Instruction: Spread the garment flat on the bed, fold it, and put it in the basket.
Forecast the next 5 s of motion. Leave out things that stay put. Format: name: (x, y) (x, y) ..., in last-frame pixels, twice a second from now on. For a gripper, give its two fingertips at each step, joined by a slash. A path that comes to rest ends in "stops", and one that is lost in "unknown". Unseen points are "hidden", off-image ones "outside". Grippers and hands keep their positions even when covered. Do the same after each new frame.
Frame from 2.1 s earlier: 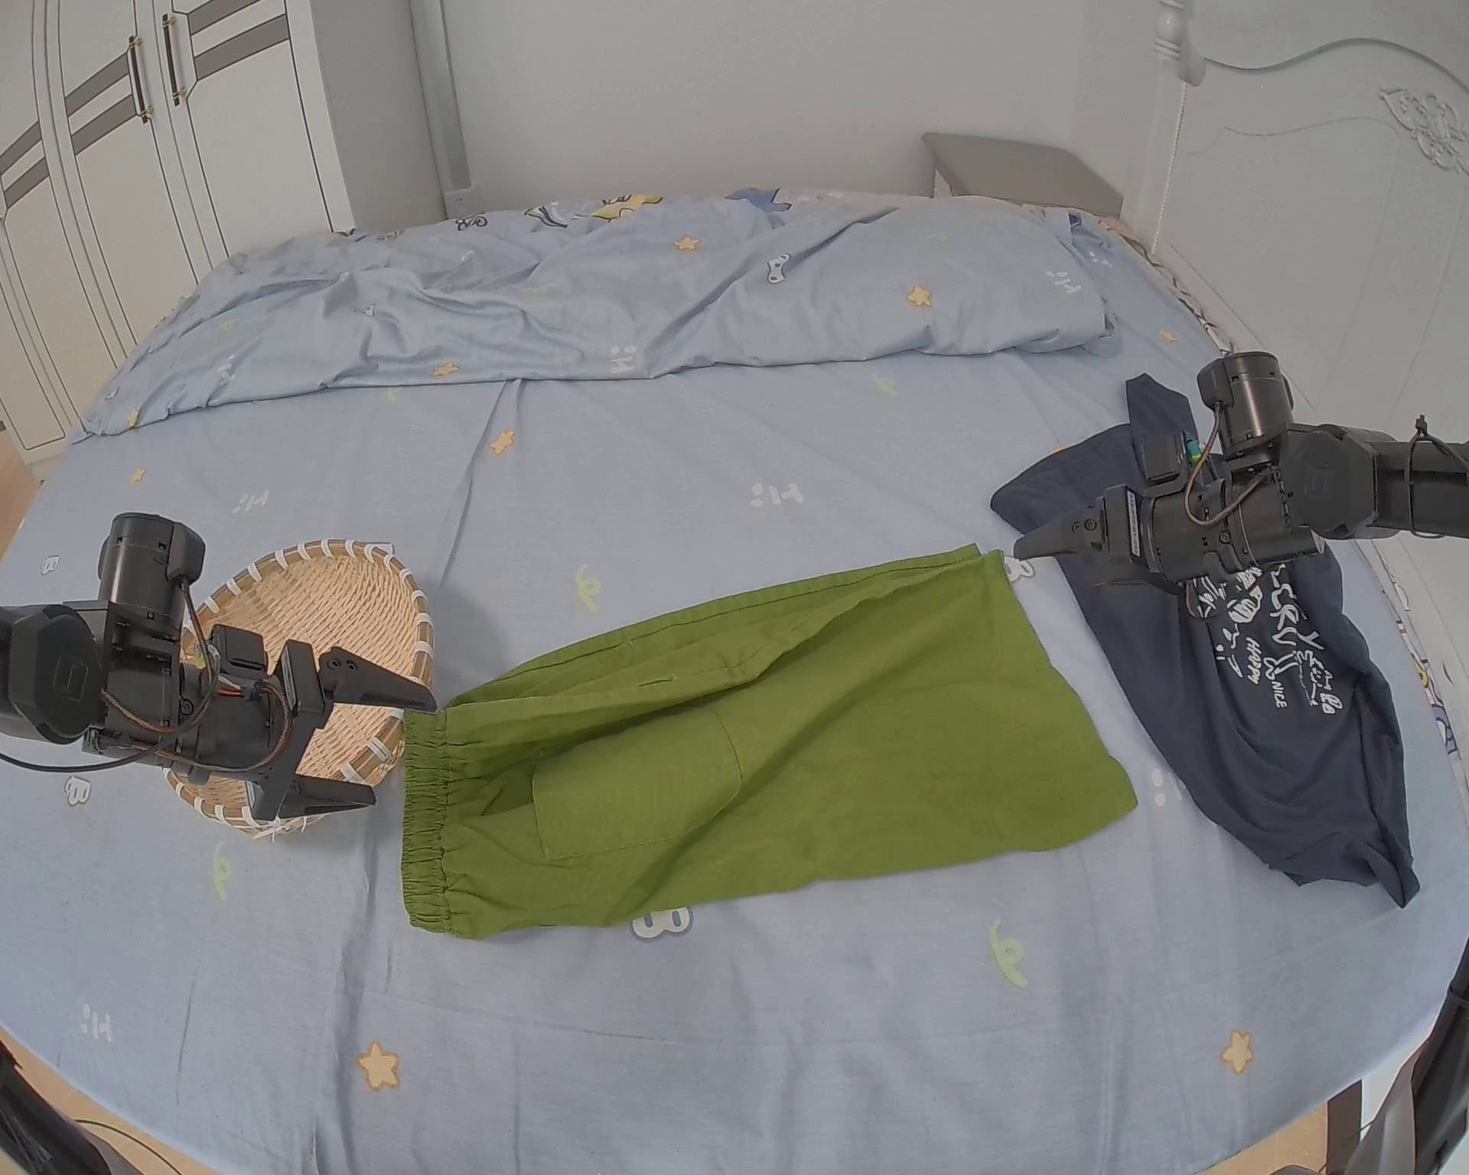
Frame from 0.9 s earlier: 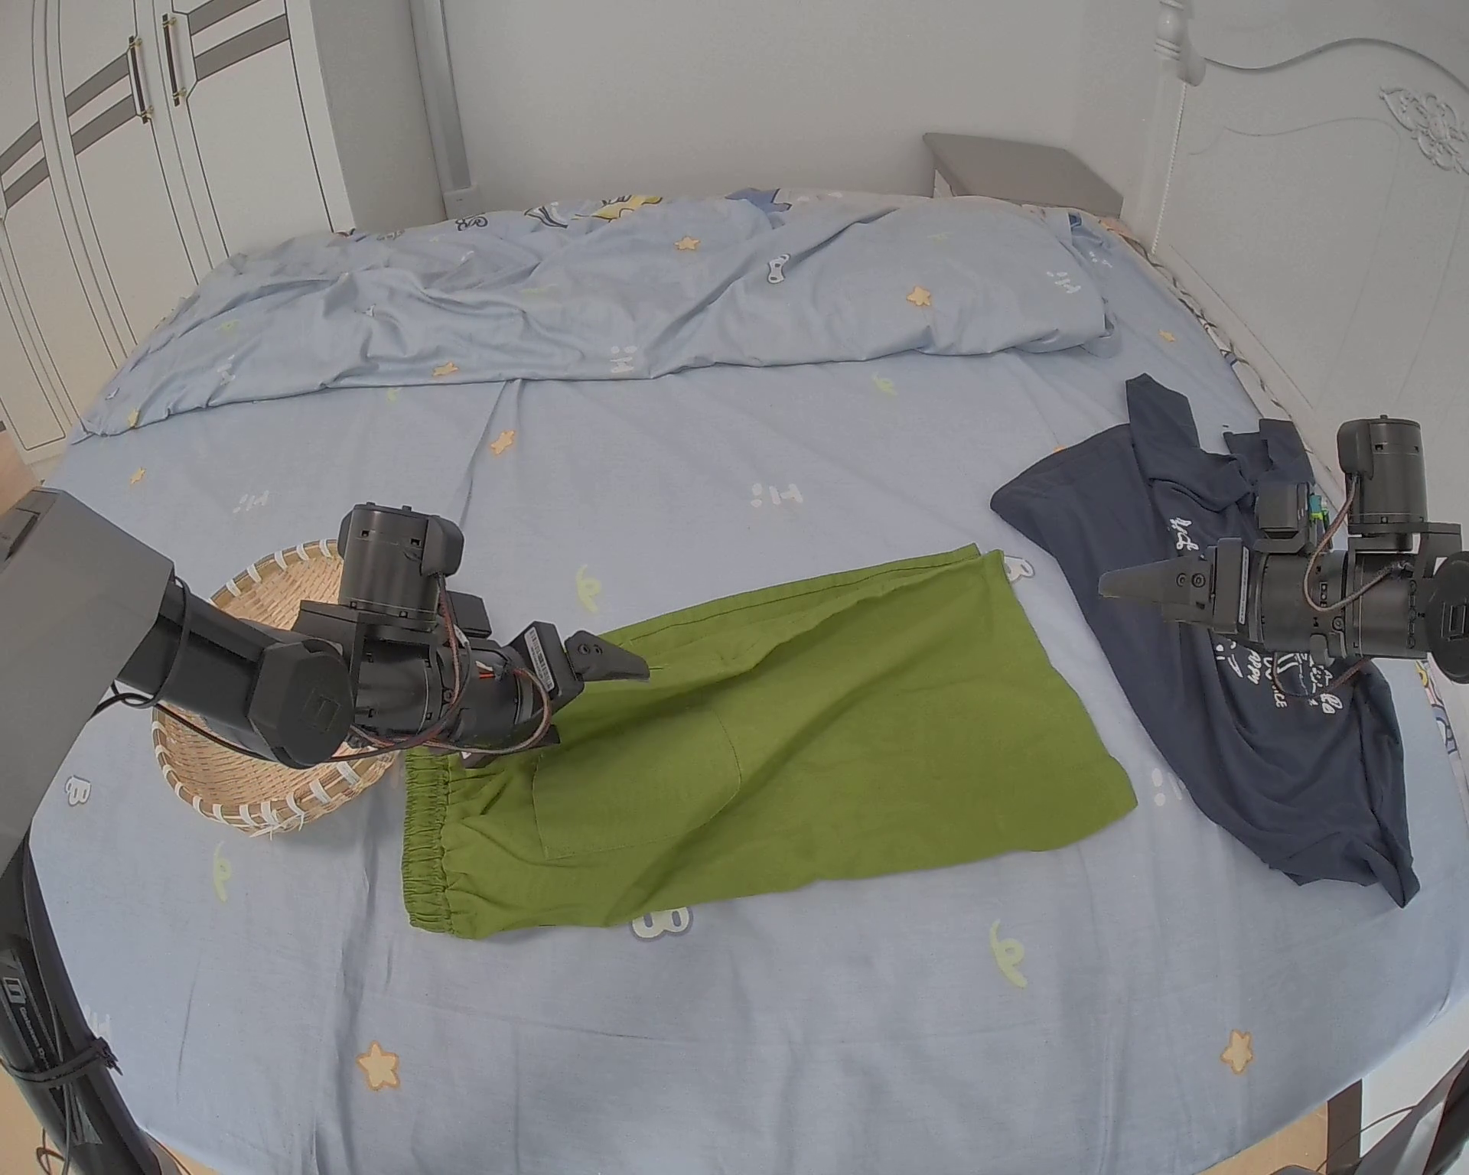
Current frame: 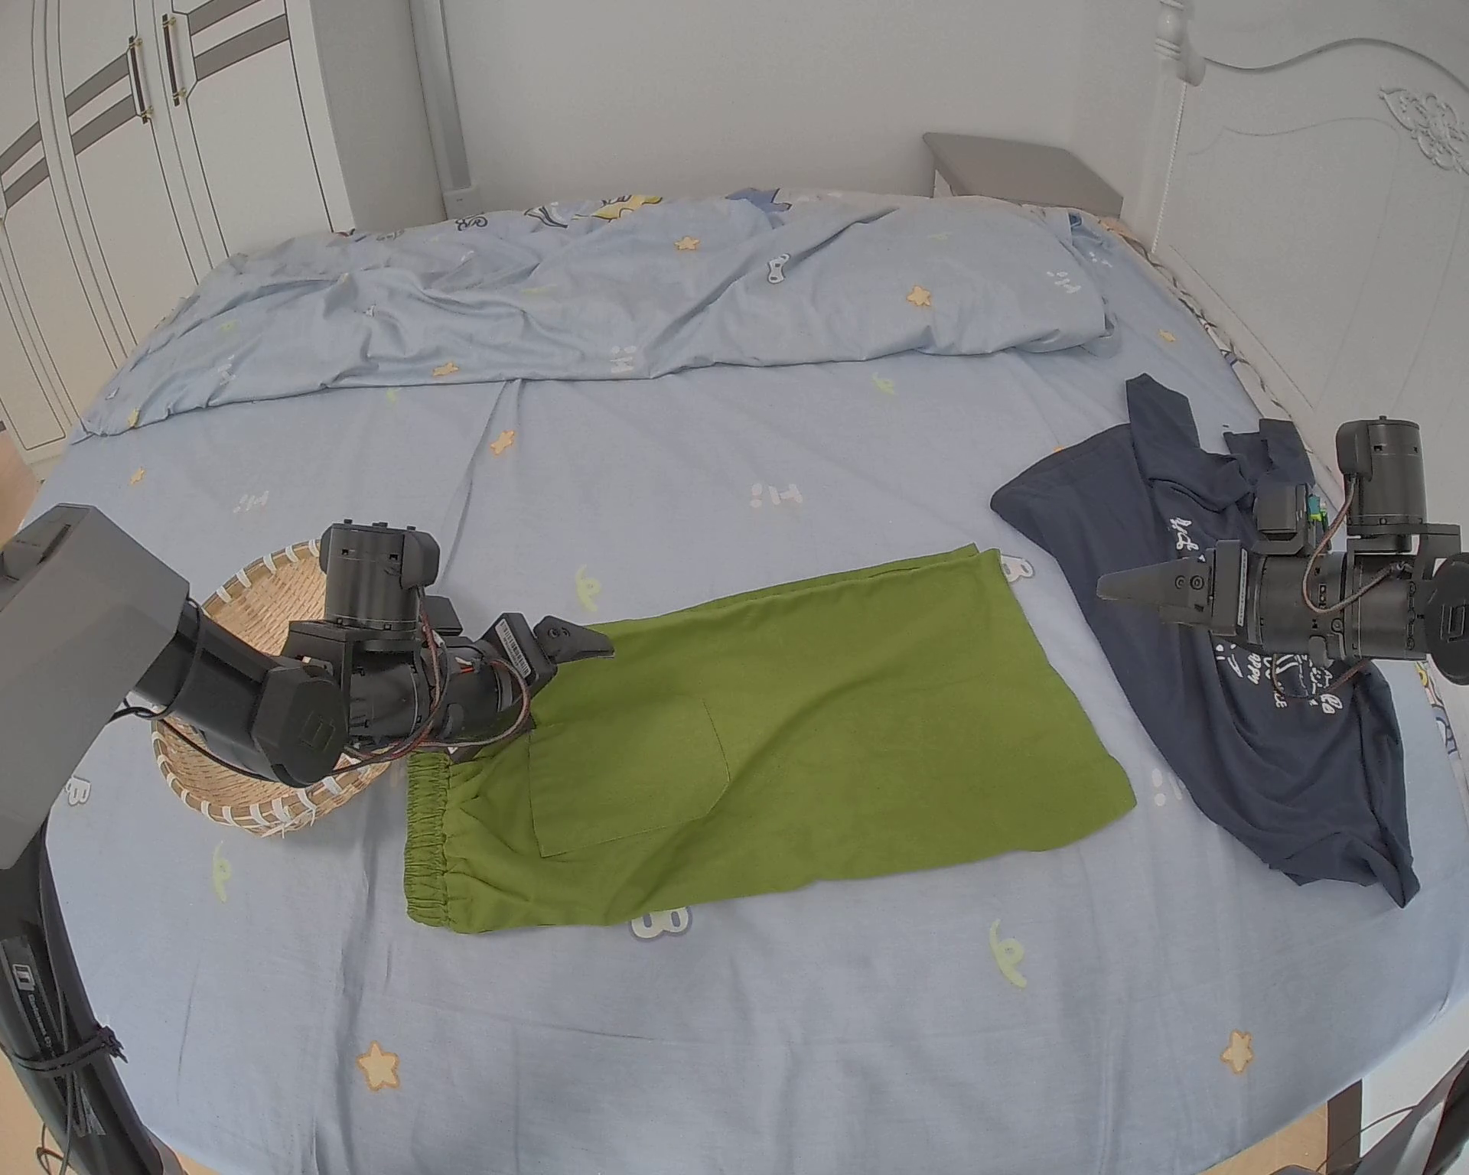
round wicker basket: (291, 686) (289, 686) (264, 677) (253, 672) stops
robot's left gripper: (526, 711)/(600, 642) (459, 724)/(532, 651) (398, 702)/(468, 630) (396, 696)/(466, 623) (435, 691)/(511, 620) (400, 692)/(487, 639) (453, 695)/(535, 638) (434, 709)/(510, 651) (403, 778)/(464, 712) (382, 793)/(436, 760) (420, 789)/(479, 759)

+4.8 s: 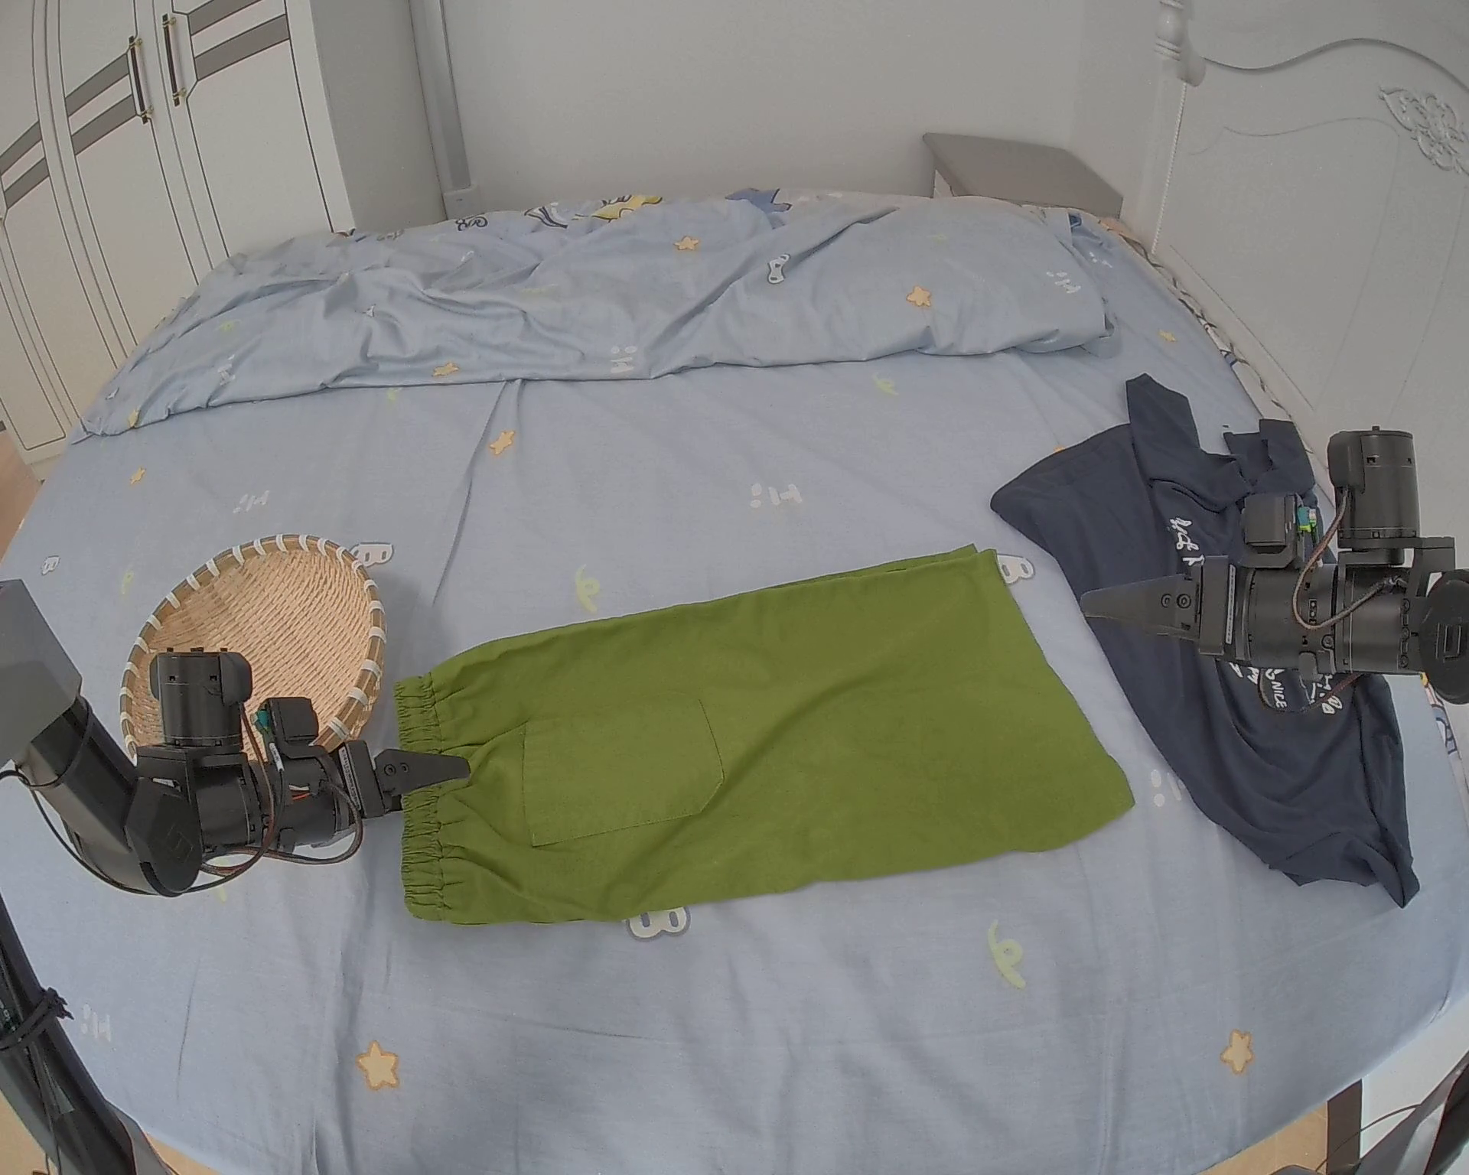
robot's left gripper: (400, 791)/(459, 760) (439, 778)/(497, 744) (455, 764)/(492, 737) (473, 752)/(482, 745) (473, 760)/(481, 753) (472, 760)/(481, 753) (470, 757)/(479, 750) (467, 755)/(476, 748) (464, 753)/(472, 746) (455, 747)/(464, 740) (439, 752)/(448, 744)
robot's right gripper: (1078, 609)/(1138, 624) (1077, 612)/(1137, 627) (1076, 613)/(1137, 628) (1075, 630)/(1136, 645) (1057, 701)/(1116, 710) (1037, 727)/(1093, 736) (1005, 752)/(1060, 759) (1000, 755)/(1050, 763) (1024, 754)/(1044, 759) (1044, 740)/(1050, 742) (1077, 723)/(1083, 725)

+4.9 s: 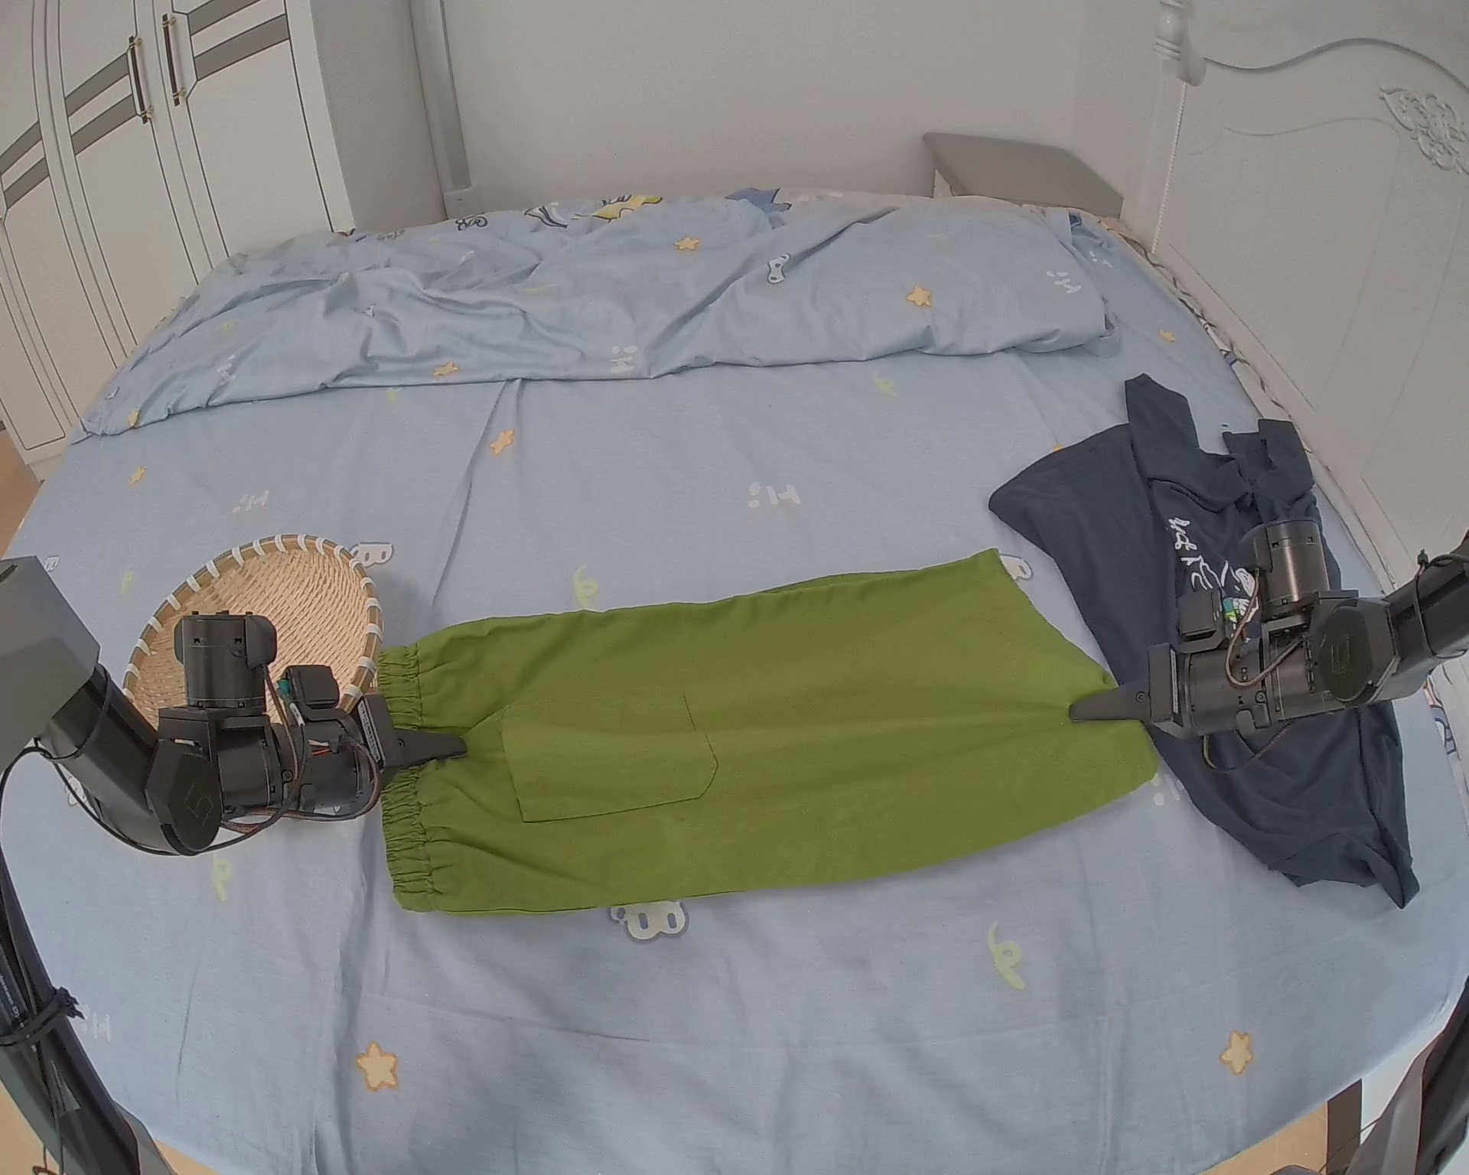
green shorts: (760, 734) (763, 820) (759, 899) (752, 942) (730, 951) (667, 962) (610, 960) (625, 953) (663, 946) (731, 950) (766, 958)
robot's left gripper: (440, 746)/(448, 738) (436, 846)/(446, 840) (406, 863)/(416, 859) (398, 904)/(409, 901) (391, 907)/(401, 904) (326, 898)/(337, 896) (244, 846)/(257, 847) (314, 820)/(331, 824) (496, 844)/(522, 841) (685, 843)/(714, 835) (786, 864)/(822, 854)
robot's right gripper: (1075, 712)/(1080, 714) (1061, 821)/(1067, 822) (1096, 928)/(1102, 927) (1092, 975)/(1097, 974) (1065, 1001)/(1101, 986) (1073, 921)/(1119, 915) (1108, 769)/(1146, 778) (1117, 755)/(1155, 766) stops

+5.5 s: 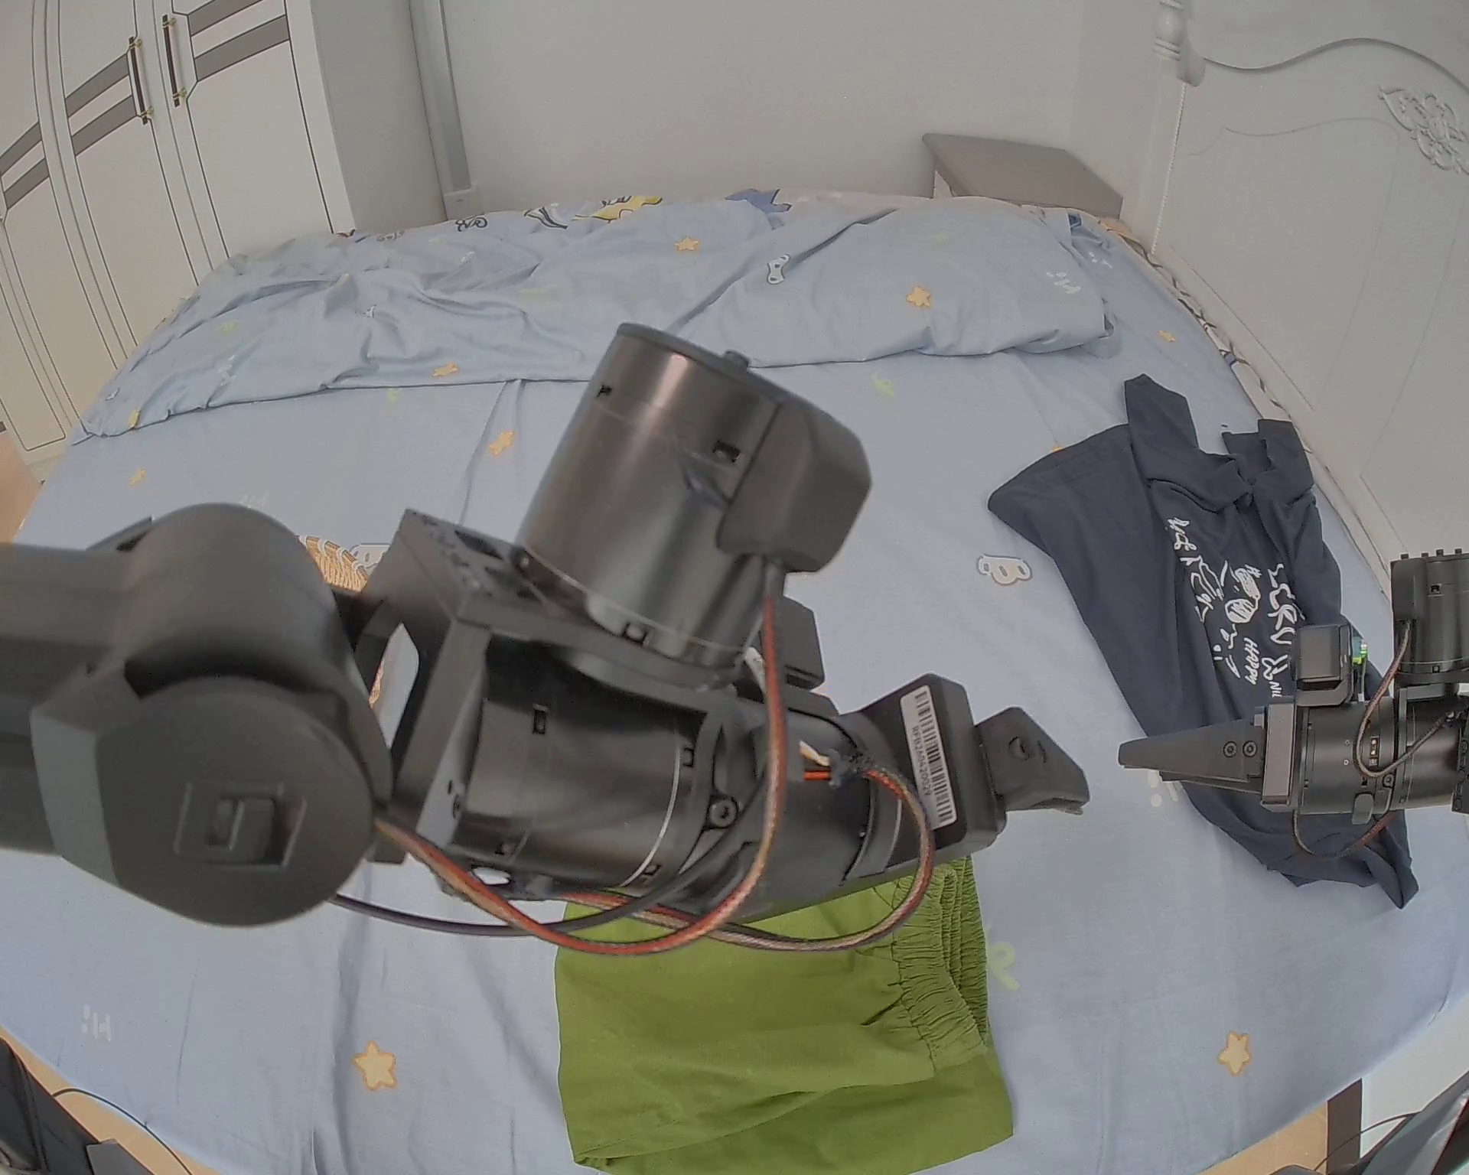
green shorts: (780, 968) (779, 971) (778, 973) (778, 973) (774, 967) (769, 959) (748, 939) (728, 921) (708, 911) (688, 901) (660, 866)
round wicker basket: (253, 672) (253, 672) (253, 672) (253, 672) (253, 672) (253, 672) (249, 676) (256, 681) (306, 691) (357, 701) (397, 709)
robot's left gripper: (876, 854)/(1069, 778) (632, 851)/(740, 770) (537, 966)/(621, 934) (615, 953)/(705, 914) (653, 968)/(721, 938) (665, 946)/(673, 942) (646, 904)/(654, 901) (645, 878)/(653, 875) (648, 884)/(656, 881) (678, 886)/(687, 884) (626, 805)/(636, 807)

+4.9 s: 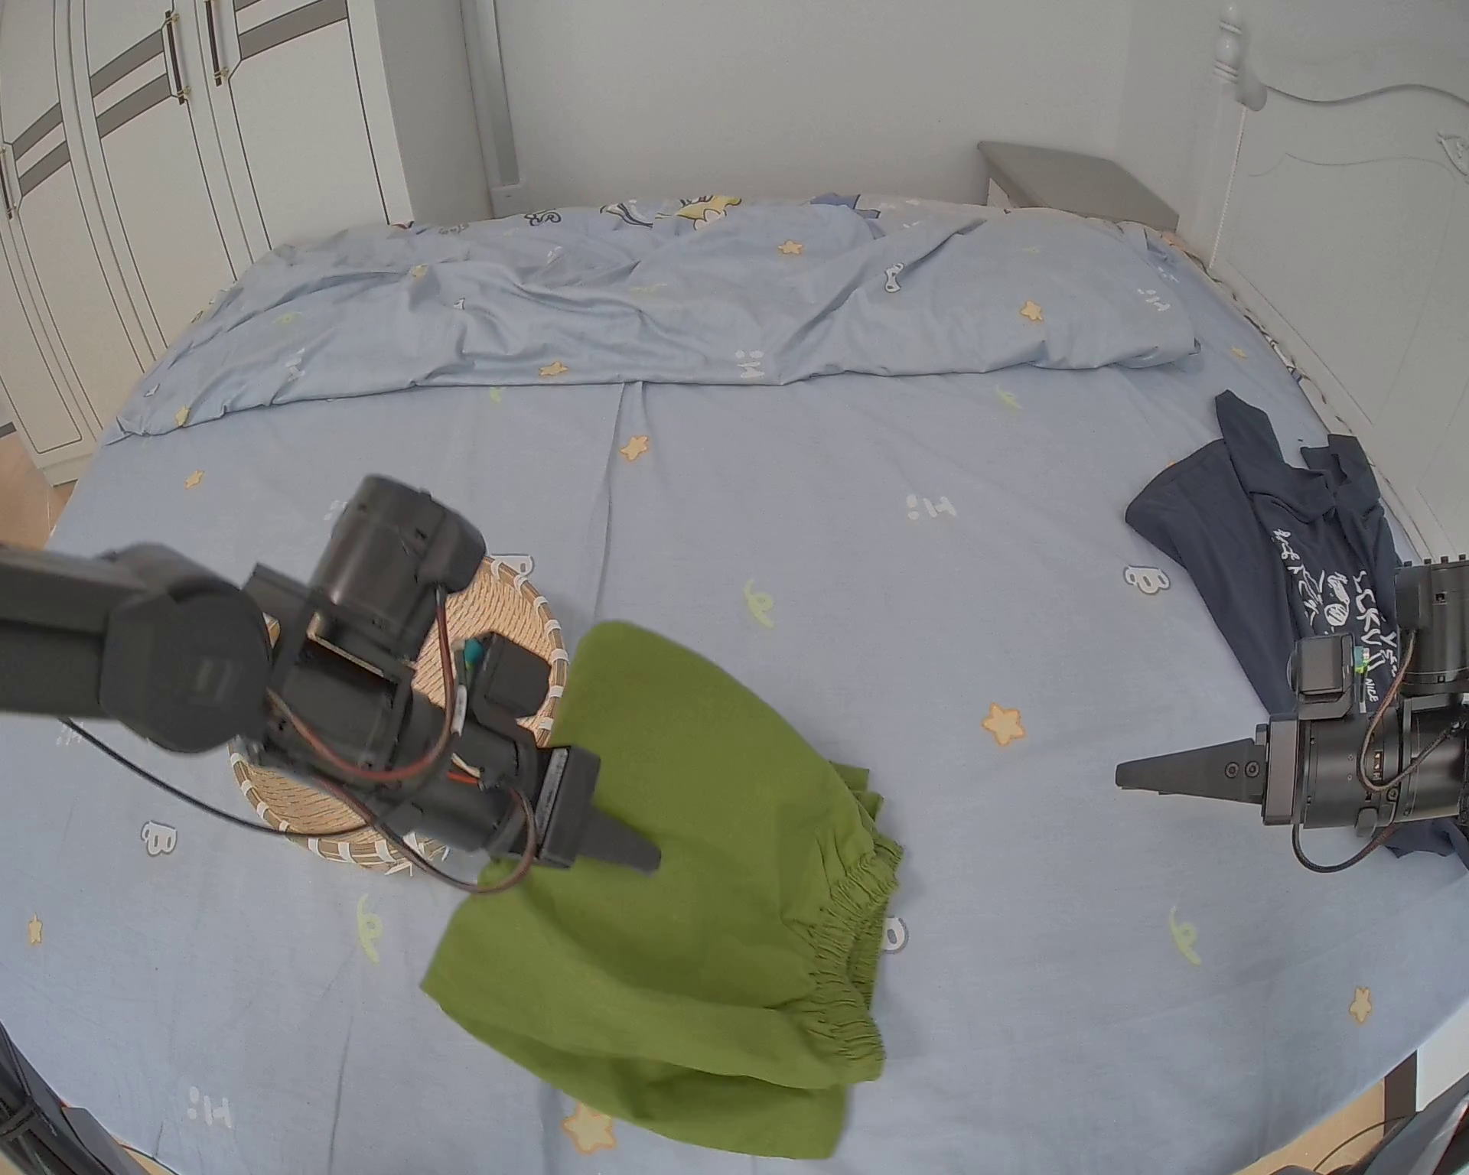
green shorts: (673, 893) (609, 761) (543, 637) (461, 542) (437, 589) (412, 637) (398, 666) stops
robot's left gripper: (641, 848)/(652, 849) (576, 694)/(586, 697) (532, 589)/(542, 592) (414, 462)/(423, 462) (357, 478)/(365, 476) (330, 625)/(337, 622) (330, 660)/(354, 653) (236, 672)/(325, 651) (153, 633)/(257, 619) (9, 851)/(58, 849) (18, 1001)/(63, 1006)
robot's right gripper: (1113, 779)/(1151, 782) (1108, 793)/(1147, 791) (1108, 792)/(1146, 790) (1109, 789)/(1149, 788) (1108, 792)/(1148, 790) (1100, 806)/(1141, 800) (1099, 808)/(1139, 801) (1099, 808)/(1139, 802) (1160, 856)/(1196, 812) (1271, 1030)/(1304, 937) (1295, 1155)/(1337, 1041)

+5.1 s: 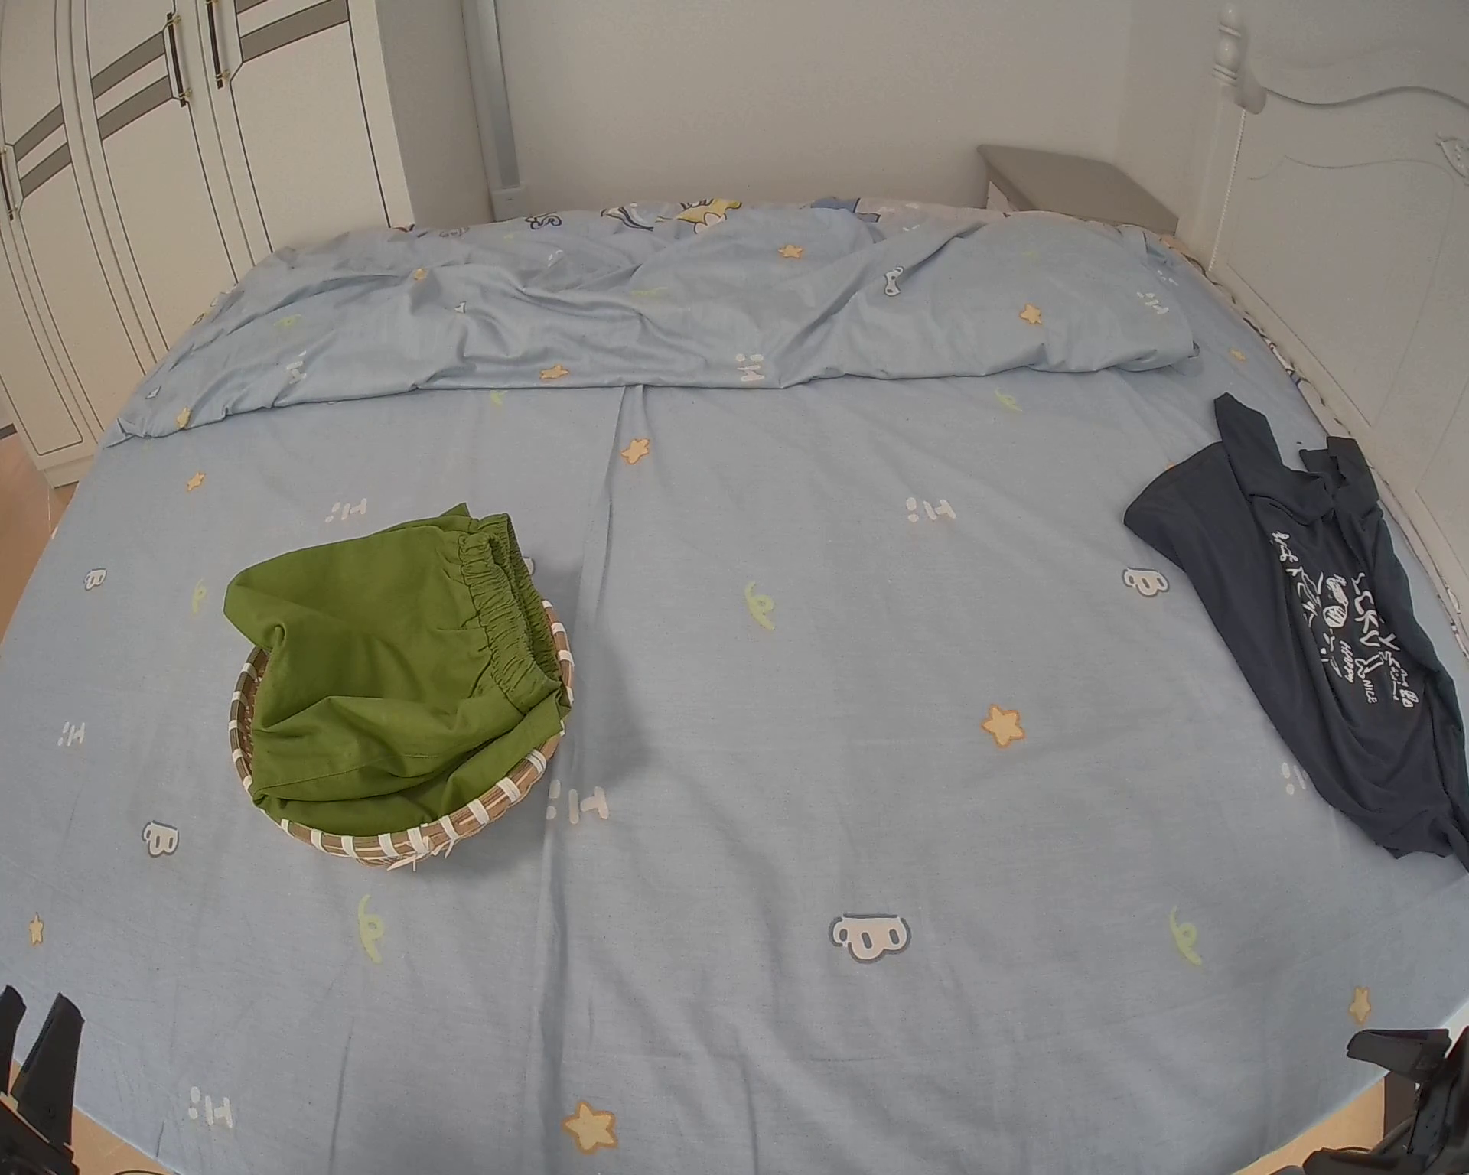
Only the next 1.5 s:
robot's left gripper: (10, 981)/(60, 993) (44, 976)/(138, 1008) (54, 979)/(155, 1027) (68, 985)/(173, 1045)
robot's right gripper: (1299, 1159)/(1343, 1045) (1336, 1088)/(1397, 1009) (1445, 927)/outside (1379, 988)/(1456, 934)

